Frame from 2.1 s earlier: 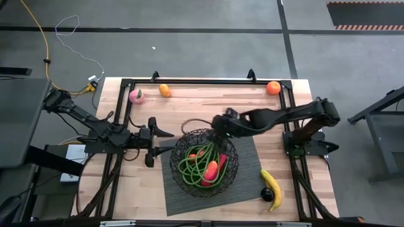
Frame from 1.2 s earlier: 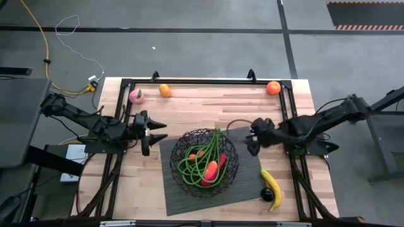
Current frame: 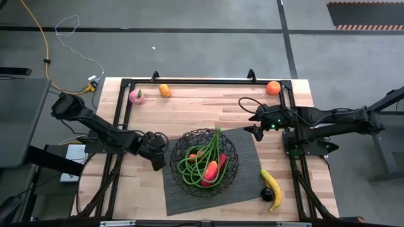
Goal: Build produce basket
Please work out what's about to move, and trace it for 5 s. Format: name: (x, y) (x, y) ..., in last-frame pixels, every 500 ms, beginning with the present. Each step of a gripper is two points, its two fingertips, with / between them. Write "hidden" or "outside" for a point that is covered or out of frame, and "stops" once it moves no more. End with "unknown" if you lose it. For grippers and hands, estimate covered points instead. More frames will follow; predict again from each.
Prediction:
grey placemat: (211, 170) (212, 167) (211, 165) (209, 162) (208, 161) (209, 160) (208, 151) stops
black wire basket: (204, 163) (205, 160) (204, 157) (204, 153) (204, 152) (205, 150) (206, 141) stops
long green beans: (203, 163) (204, 161) (204, 157) (203, 154) (203, 153) (205, 151) (205, 142) stops
red-orange mango: (210, 173) (209, 172) (208, 168) (206, 165) (206, 164) (207, 163) (208, 153) stops
crimson oblong vegetable: (221, 162) (222, 161) (221, 160) (221, 158) (220, 157) (222, 155) (222, 146) stops
orange carrot: (196, 156) (197, 153) (197, 150) (198, 146) (198, 145) (199, 143) (199, 135) stops
dark round plum: (268, 194) (266, 199) (262, 200) (257, 200) (255, 201) (257, 197) (259, 184) stops
robot's left gripper: (164, 153)/(164, 153) (166, 147)/(166, 147) (166, 134)/(166, 134) (167, 135)/(167, 135) (167, 135)/(167, 135) (167, 134)/(167, 134) (166, 127)/(166, 127) (166, 126)/(166, 126) (157, 115)/(157, 115) (158, 92)/(158, 93) (162, 112)/(162, 112)
robot's right gripper: (244, 128)/(248, 120) (243, 128)/(248, 120) (243, 128)/(248, 120) (248, 141)/(251, 137) (249, 139)/(249, 139) (250, 138)/(250, 138) (251, 127)/(251, 127) (249, 124)/(249, 124) (252, 117)/(252, 117) (253, 96)/(253, 96) (241, 108)/(241, 108)

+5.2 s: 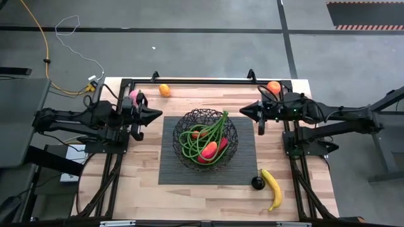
dark round plum: (258, 183) (258, 183) (258, 183) (258, 183) (258, 183) (258, 183) hidden hidden hidden (241, 166) (225, 138)
robot's right gripper: (239, 110)/(239, 110) (239, 110)/(239, 109) (240, 117)/(241, 107) (241, 120)/(243, 108) (254, 156)/(264, 148) (256, 185)/(270, 178) (253, 188)/(267, 181) (252, 188)/(265, 182) (253, 187)/(264, 181) (253, 182)/(258, 172) (216, 148)/(217, 136)

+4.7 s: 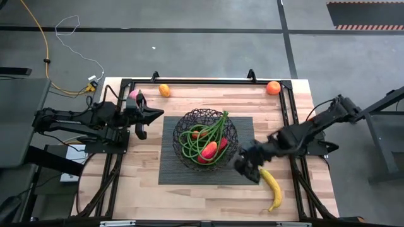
dark round plum: (241, 166) (215, 120) (216, 113) (216, 116) (213, 119) (210, 123) (207, 125) (207, 124) (208, 124) (209, 123) (210, 121)
robot's left gripper: (164, 112)/(164, 112) (169, 115)/(169, 115) stops
robot's right gripper: (241, 174)/(243, 163) (211, 130)/(213, 119) (213, 122)/(212, 111) (213, 124)/(211, 112) (213, 124)/(211, 112) (207, 129)/(211, 120) (203, 125)/(211, 119) (201, 127)/(211, 124) (202, 127)/(211, 125) (200, 127)/(213, 124) (201, 117)/(214, 111)

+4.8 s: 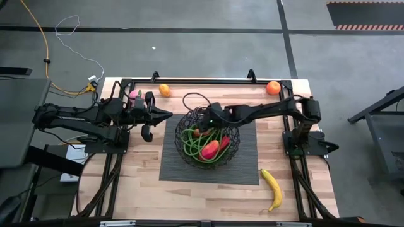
robot's right gripper: (200, 125)/(213, 121) (209, 111)/(220, 100) (215, 118)/(218, 102) (219, 123)/(220, 108) (219, 124)/(220, 107) (219, 124)/(220, 107) (248, 148)/(255, 137) (266, 183)/(279, 177) (269, 197)/(283, 192) (269, 202)/(284, 197) (273, 202)/(284, 198)

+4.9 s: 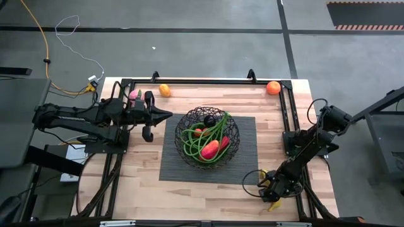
yellow banana: (274, 189) (272, 191) (265, 184) (238, 147) (220, 115) (214, 114) (213, 119) (216, 122) (217, 124) (216, 127) (214, 129)
robot's right gripper: (272, 202)/(285, 198) (275, 201)/(282, 199) (270, 202)/(273, 200) (232, 154)/(233, 151) (212, 111)/(212, 105) (208, 116)/(209, 110) (210, 120)/(211, 115) (222, 127)/(225, 124) (222, 128)/(227, 125) (221, 131)/(228, 128) (221, 132)/(229, 127)

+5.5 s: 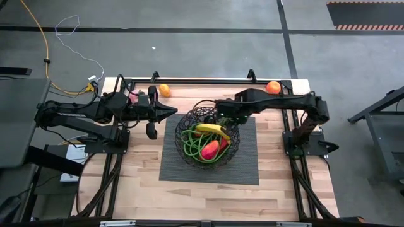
robot's left gripper: (177, 110)/(177, 110) (177, 117)/(177, 117) (177, 113)/(177, 113) (177, 112)/(177, 112) (177, 112)/(177, 112) (177, 112)/(177, 112) (176, 102)/(177, 108) (175, 101)/(178, 113) (157, 83)/(167, 91) (134, 88)/(146, 93) (135, 92)/(146, 95)
robot's right gripper: (231, 126)/(238, 118) (242, 134)/(247, 128) (236, 111)/(238, 101) (235, 114)/(237, 103) (235, 115)/(236, 110) (236, 118)/(236, 118) (236, 119)/(236, 119) stops

